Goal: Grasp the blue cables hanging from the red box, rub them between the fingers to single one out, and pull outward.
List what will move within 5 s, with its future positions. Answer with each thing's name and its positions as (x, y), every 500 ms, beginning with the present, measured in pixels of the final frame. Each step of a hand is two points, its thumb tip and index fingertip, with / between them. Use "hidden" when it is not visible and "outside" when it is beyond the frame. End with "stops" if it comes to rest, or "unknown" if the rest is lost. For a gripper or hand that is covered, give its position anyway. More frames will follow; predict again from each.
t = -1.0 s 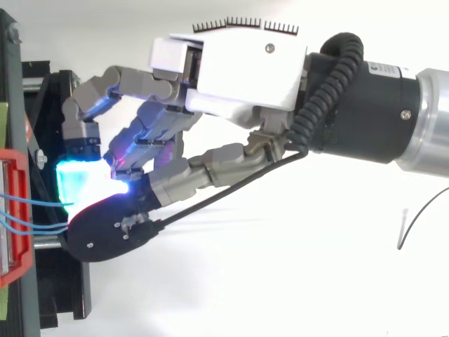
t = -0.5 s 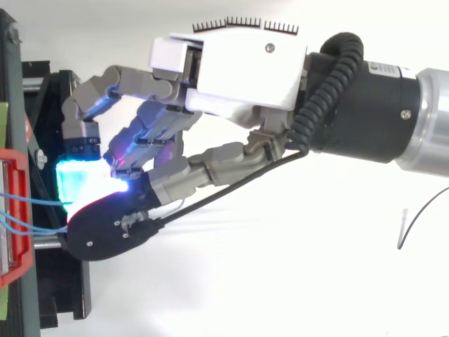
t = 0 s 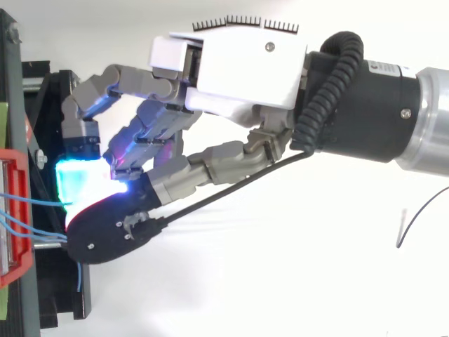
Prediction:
blue cable: (87, 205) (87, 204) (90, 205) (104, 209) (113, 206) (113, 199) (112, 198) (109, 205) stops
five-fingered robot hand: (72, 230)/(73, 210) (65, 217)/(71, 209) (72, 216)/(81, 211) (105, 223)/(116, 217) (125, 220)/(137, 213) (127, 211)/(139, 204) (129, 210)/(138, 203) (119, 217)/(125, 211) stops

